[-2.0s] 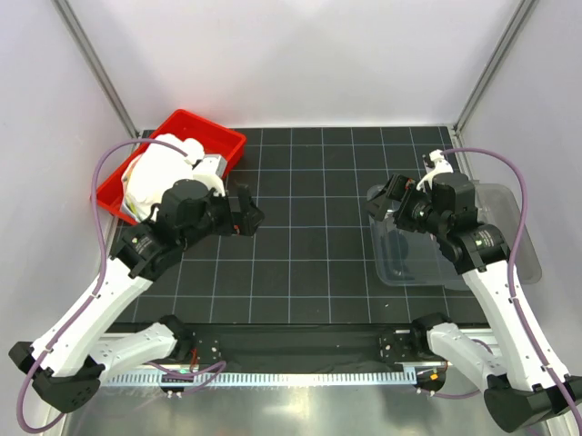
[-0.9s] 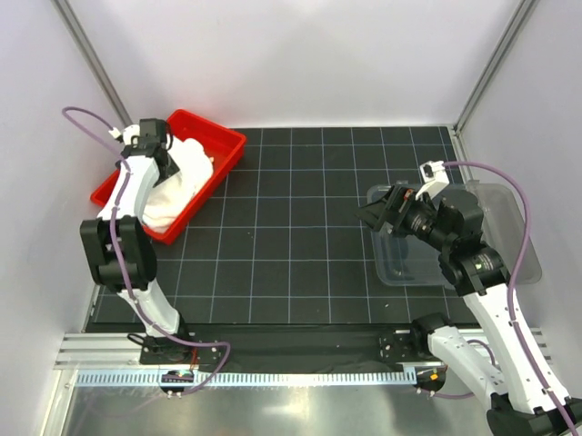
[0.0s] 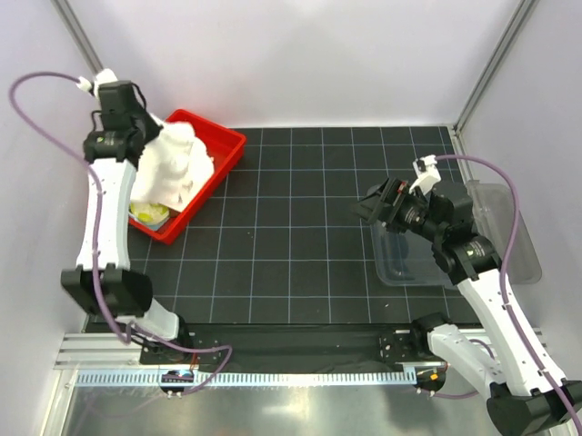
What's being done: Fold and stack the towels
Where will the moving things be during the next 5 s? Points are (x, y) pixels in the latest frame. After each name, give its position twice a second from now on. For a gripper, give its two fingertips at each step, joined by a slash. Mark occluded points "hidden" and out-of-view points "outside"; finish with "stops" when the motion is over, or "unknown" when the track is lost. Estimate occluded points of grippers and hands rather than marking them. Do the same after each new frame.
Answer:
white towel: (169, 165) (277, 205) (257, 243) (257, 243) (257, 243) (257, 243) (266, 247) (291, 259) (291, 270) stops
robot's left gripper: (152, 127)/(152, 127) (270, 184)/(270, 184) (237, 248)/(255, 241) (182, 226)/(201, 212) (181, 213)/(199, 199) (176, 203)/(196, 191) (195, 178)/(195, 178) (240, 261)/(240, 261) (225, 255)/(245, 244) (202, 261)/(219, 247) (216, 247)/(218, 245)
robot's right gripper: (350, 205)/(371, 211) (353, 189)/(375, 195) (336, 223)/(357, 231) (279, 194)/(298, 194) (276, 209)/(284, 209) (280, 208)/(281, 208) (297, 188)/(297, 188) (351, 252)/(352, 252) (330, 239)/(347, 239) (291, 217)/(306, 212) (306, 227)/(306, 227)

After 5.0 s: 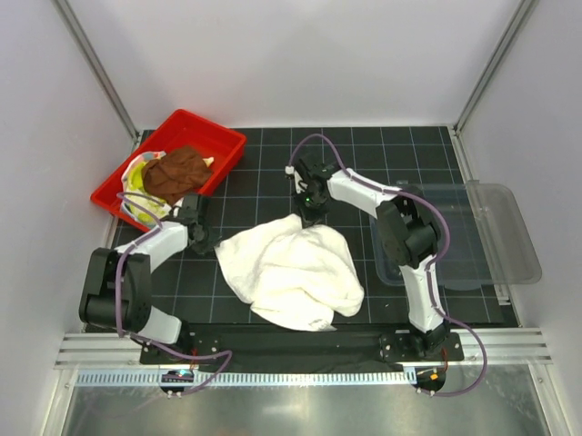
white towel: (292, 272) (290, 282) (289, 287) (289, 285) (289, 284) (289, 284) (289, 284) (289, 284) (291, 276) (299, 246) (303, 244)
robot's left gripper: (214, 248)/(217, 245) (224, 234)/(224, 234) (218, 263)/(218, 263) (212, 260)/(212, 260) (212, 260)/(212, 260) (213, 256)/(213, 256) (214, 252)/(214, 252) (214, 252)/(214, 252) (223, 212)/(223, 212) (170, 183)/(170, 183) (124, 171)/(124, 171)
robot's right gripper: (305, 228)/(306, 228) (323, 232)/(324, 232) (301, 280)/(317, 271) (314, 223)/(332, 220) (310, 251)/(323, 251) (318, 250)/(318, 250) (310, 272)/(316, 270) (303, 261)/(309, 259) (311, 211)/(312, 211) (429, 198)/(429, 197) (449, 126)/(450, 125)

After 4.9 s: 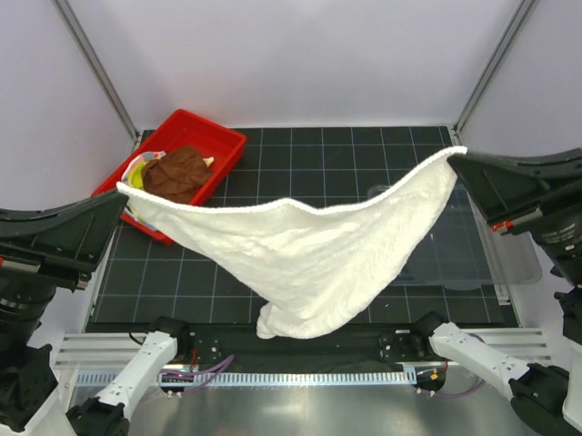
white towel: (305, 252) (293, 206) (287, 196) (389, 266) (408, 317) (344, 305) (347, 303) (349, 304) (351, 305) (350, 305) (341, 276)
robot's left gripper: (125, 184)/(125, 184) (192, 101)/(192, 101) (155, 93)/(155, 93) (51, 199)/(51, 199) (217, 210)/(232, 203) (242, 234)/(257, 229) (272, 293)/(290, 288) (279, 291)/(301, 285) (289, 288)/(306, 284) (300, 288)/(304, 287) (280, 241)/(280, 241)
robot's right gripper: (447, 146)/(447, 145) (367, 82)/(368, 82) (368, 92)/(368, 91) outside (348, 153)/(348, 153) (311, 184)/(311, 184) (332, 176)/(333, 176) (363, 186)/(364, 186) (373, 198)/(373, 198) (374, 197)/(374, 197) (372, 174)/(372, 174)

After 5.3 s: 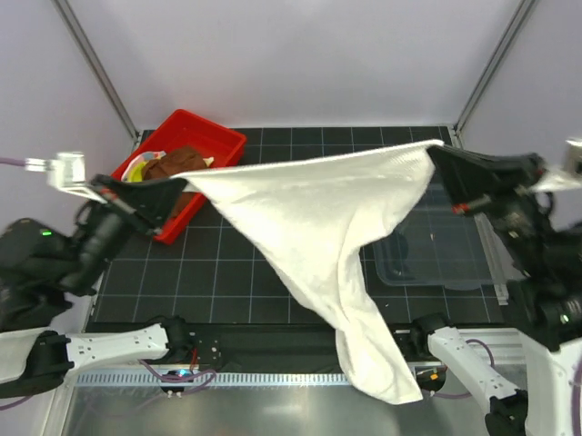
white towel: (327, 233) (333, 236) (329, 251) (319, 254) (302, 195) (295, 161) (295, 159) (292, 209) (283, 201) (287, 183) (286, 202)
robot's left gripper: (192, 177)/(193, 177) (179, 155)/(179, 156) (191, 155)/(192, 156) (165, 156)/(166, 157) (210, 52)/(211, 52) (188, 59)/(189, 58) (107, 114)/(108, 115) (141, 47)/(142, 47) (223, 51)/(224, 51) (230, 72)/(231, 72) (220, 132)/(221, 132)
robot's right gripper: (430, 139)/(430, 138) (506, 159)/(506, 158) (421, 116)/(421, 115) (482, 185)/(482, 184) (356, 45)/(356, 45) (364, 26)/(364, 26) (489, 138)/(489, 137) (422, 40)/(423, 40) (352, 50)/(353, 50) (352, 67)/(352, 67) (356, 123)/(356, 123)

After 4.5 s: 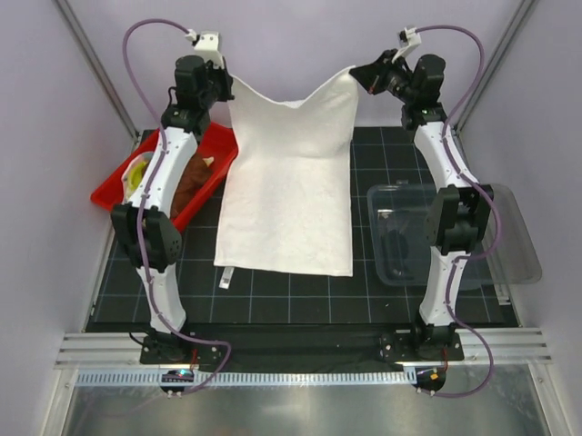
white towel: (287, 182) (286, 204) (286, 215) (286, 220) (286, 223) (287, 226) (289, 231) stops
robot's left gripper: (231, 78)/(231, 78) (219, 134)/(220, 134) (220, 186)/(221, 186) (219, 204)/(220, 204) (211, 208)/(212, 208) (212, 219)/(213, 219) (215, 239)/(218, 239) (209, 225)/(220, 224) (217, 237)/(226, 235) (223, 198)/(237, 196) (211, 229)/(224, 224)
robot's right gripper: (351, 71)/(351, 71) (356, 126)/(356, 126) (359, 178)/(359, 178) (353, 203)/(353, 203) (354, 214)/(355, 214) (352, 232)/(353, 232) (353, 246)/(355, 246) (351, 237)/(359, 238) (318, 248)/(324, 248) (329, 247)/(336, 245) (285, 226)/(290, 224)

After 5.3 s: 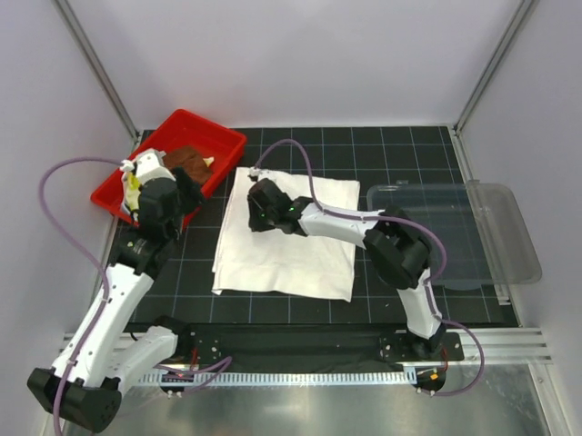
white towel: (288, 235) (291, 250) (295, 264) (295, 264) (295, 264) (295, 264) (295, 264) (295, 264) (294, 261) (291, 231) (289, 205)
robot's left gripper: (180, 192)/(197, 184) (166, 194)/(189, 183) (199, 221)/(215, 214) (212, 234)/(226, 227) (215, 232)/(228, 225) (219, 227)/(228, 222) (219, 224)/(228, 219) (219, 225)/(228, 220) (222, 220)/(222, 220) (220, 183)/(220, 183) (213, 162)/(213, 162)
robot's right gripper: (251, 225)/(256, 224) (250, 275)/(255, 272) (257, 237)/(266, 233) (323, 173)/(332, 172) (331, 187)/(340, 186) (330, 186)/(338, 186) (331, 189)/(339, 190) (331, 196)/(339, 197) (336, 198)/(336, 198) (348, 166)/(348, 166) (366, 151)/(366, 152)

